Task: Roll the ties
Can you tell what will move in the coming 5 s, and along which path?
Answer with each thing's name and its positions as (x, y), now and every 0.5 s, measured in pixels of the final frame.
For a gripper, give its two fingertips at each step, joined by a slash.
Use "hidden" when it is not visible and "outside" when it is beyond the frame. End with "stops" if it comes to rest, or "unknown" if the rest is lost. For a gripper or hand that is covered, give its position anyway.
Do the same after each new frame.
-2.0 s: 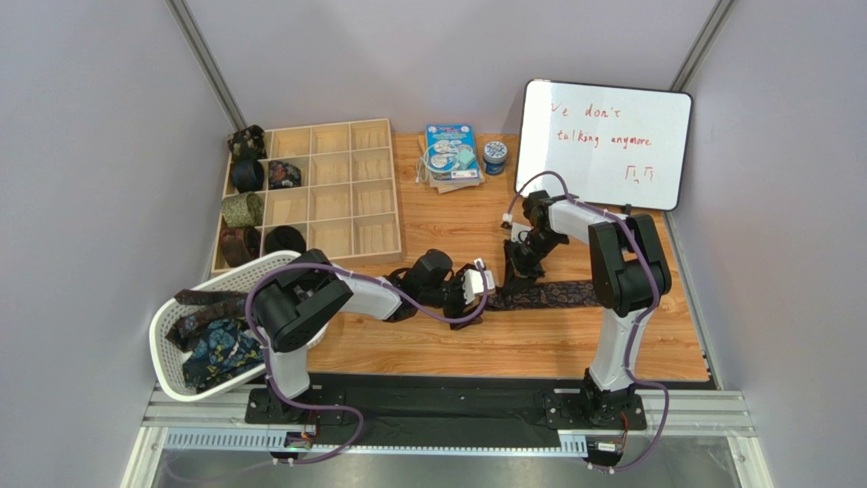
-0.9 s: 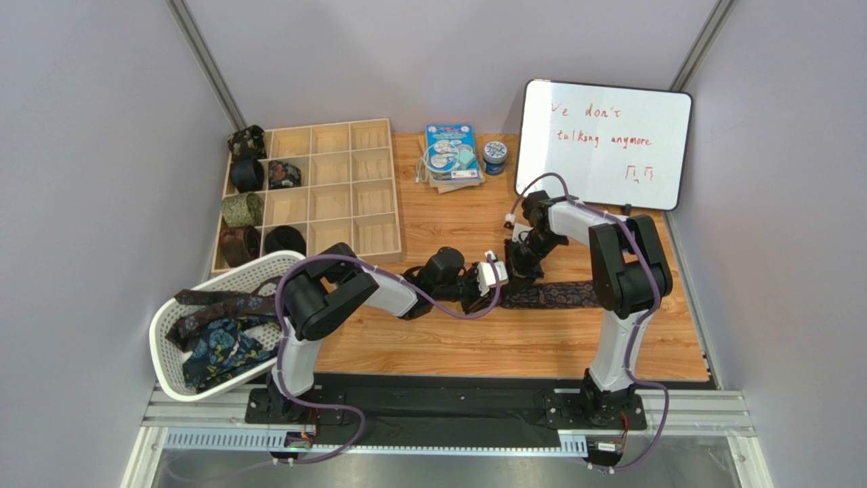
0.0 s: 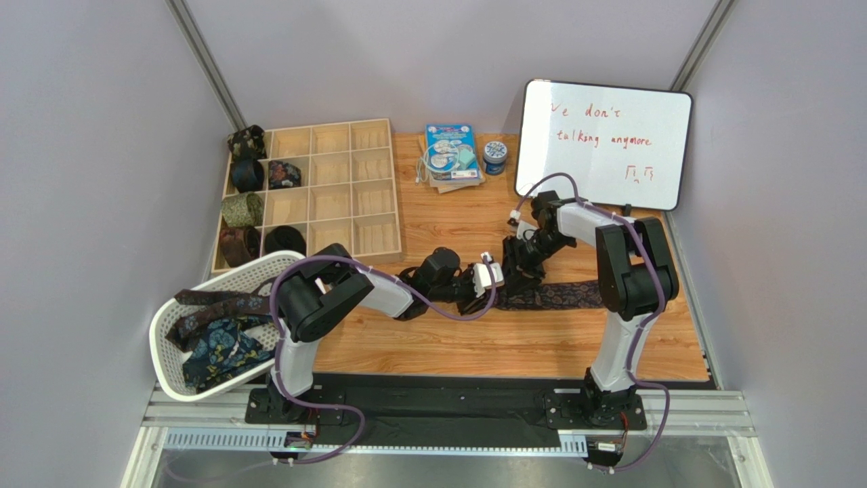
robot's left gripper: (493, 295)/(495, 304) (490, 296)/(492, 309) (486, 292)/(487, 318) (487, 292)/(490, 318) (492, 291)/(496, 309) (491, 295)/(493, 305) (491, 294)/(493, 305) (491, 294)/(493, 305) (491, 294)/(493, 305) (491, 294)/(493, 306) (473, 296)/(477, 319)

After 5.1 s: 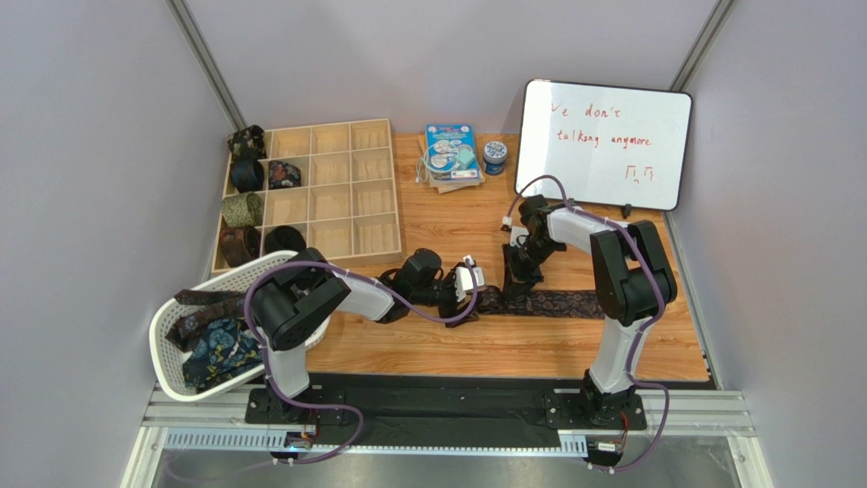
robot's left gripper: (474, 294)/(479, 318) (496, 290)/(498, 304) (503, 292)/(506, 306) (502, 295)/(504, 307) (502, 295)/(504, 307) (503, 296)/(504, 307) (499, 295)/(501, 310) (494, 295)/(495, 318) (486, 290)/(490, 315) (485, 290)/(492, 316) (493, 292)/(498, 307)

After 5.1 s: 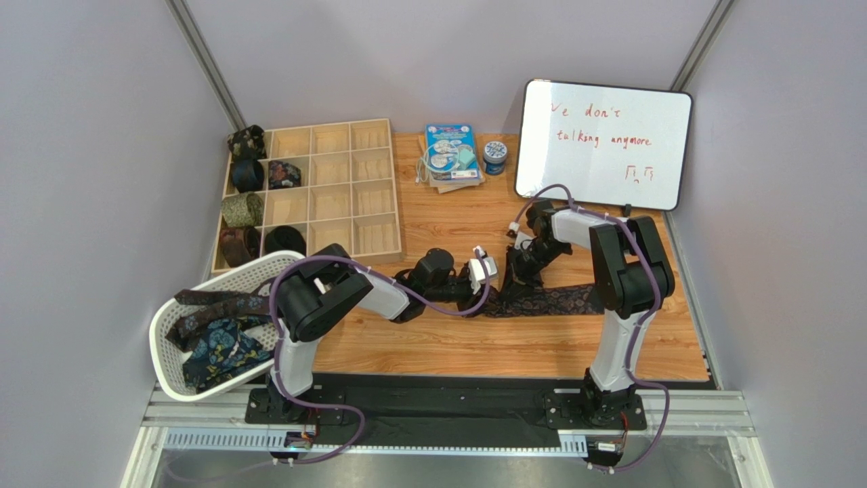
robot's right gripper: (500, 303)/(500, 303) (507, 299)/(516, 302) (511, 286)/(524, 291) (513, 299)/(513, 299) (519, 304)/(519, 304) (504, 304)/(504, 304) (500, 303)/(501, 303) (506, 284)/(516, 286) (496, 296)/(501, 297) (506, 300)/(506, 300) (529, 307)/(529, 307)

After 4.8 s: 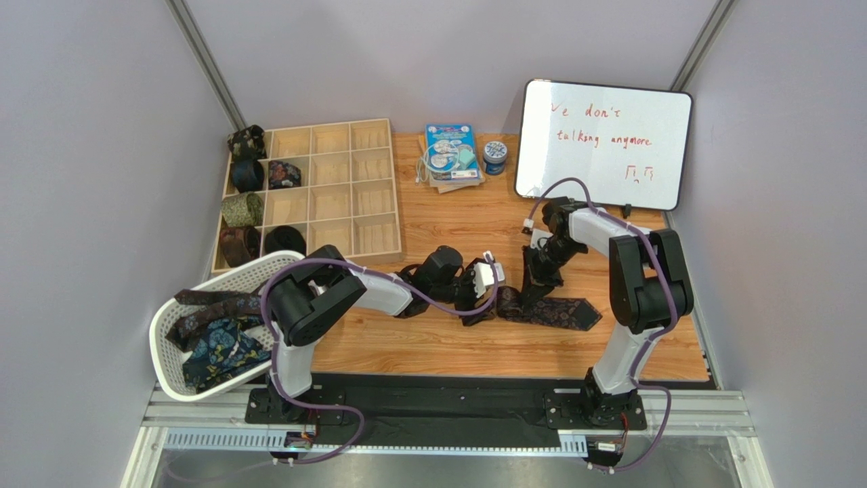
dark patterned tie: (546, 310) (541, 309) (526, 312) (520, 305) (519, 304) (516, 305) (518, 296) stops
robot's right gripper: (522, 304)/(522, 304) (521, 307)/(521, 307) (503, 307)/(503, 307) (494, 299)/(494, 299) (519, 288)/(521, 288) (517, 297)/(518, 297) (514, 285)/(516, 285) (506, 271)/(524, 275) (494, 284)/(500, 286) (503, 291)/(503, 291) (518, 292)/(518, 292)

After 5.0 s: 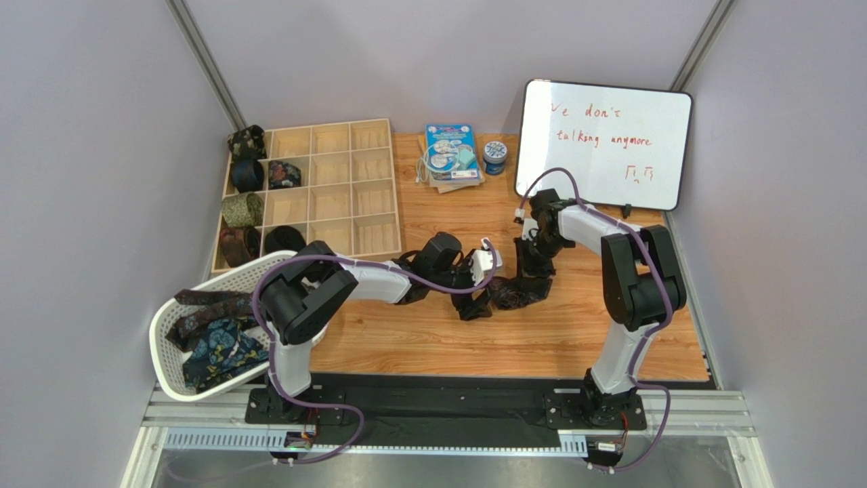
dark patterned tie: (518, 291) (513, 293) (515, 290) (514, 292) (512, 293) (512, 294) (506, 294) (501, 294) stops
robot's left gripper: (485, 289)/(492, 314) (497, 284)/(510, 309) (501, 287)/(506, 297) (498, 287)/(502, 298) (497, 286)/(501, 301) (488, 286)/(495, 310) (501, 283)/(509, 307) (498, 292)/(501, 305) stops
robot's right gripper: (518, 292)/(518, 292) (518, 292)/(518, 292) (510, 289)/(511, 289) (505, 275)/(522, 280) (506, 286)/(506, 286) (511, 291)/(511, 291) (513, 296)/(513, 296) (508, 292)/(519, 293) (502, 286)/(531, 297) (493, 282)/(514, 298) (503, 280)/(523, 297)

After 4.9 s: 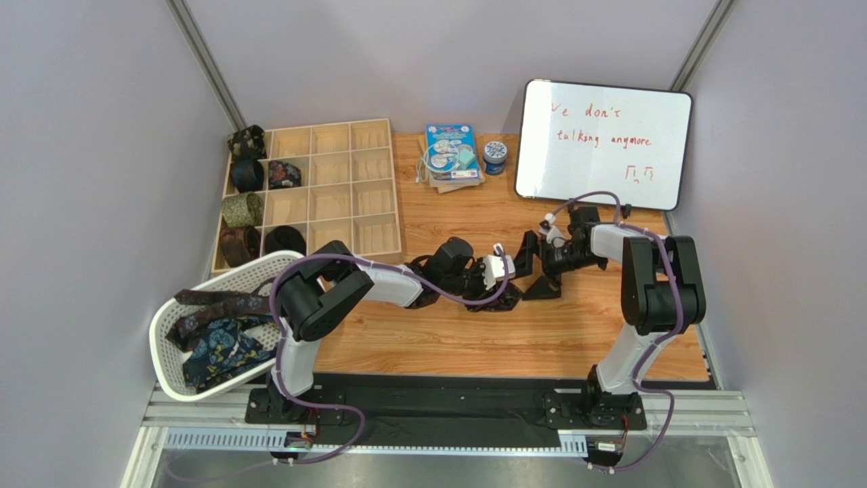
dark patterned tie: (496, 296) (496, 296) (494, 296) (492, 296) (488, 275) (472, 245) (450, 233) (436, 235) (421, 230) (351, 185) (287, 198)
robot's left gripper: (495, 291)/(499, 304) (495, 291)/(499, 304) (495, 291)/(499, 304) (493, 289)/(498, 304) (457, 254)/(473, 279) (410, 236)/(429, 238) (425, 243)/(433, 233) (438, 244)/(442, 232) (434, 240)/(436, 235) (356, 195)/(365, 194) (275, 200)/(288, 198)
robot's right gripper: (502, 280)/(521, 297) (496, 279)/(517, 291) (491, 280)/(507, 290) (500, 287)/(500, 287) (499, 277)/(499, 277) (479, 237)/(479, 237) (457, 225)/(457, 225) (443, 227)/(443, 227) (439, 227)/(440, 228) (454, 204)/(471, 215) (461, 215)/(481, 226)

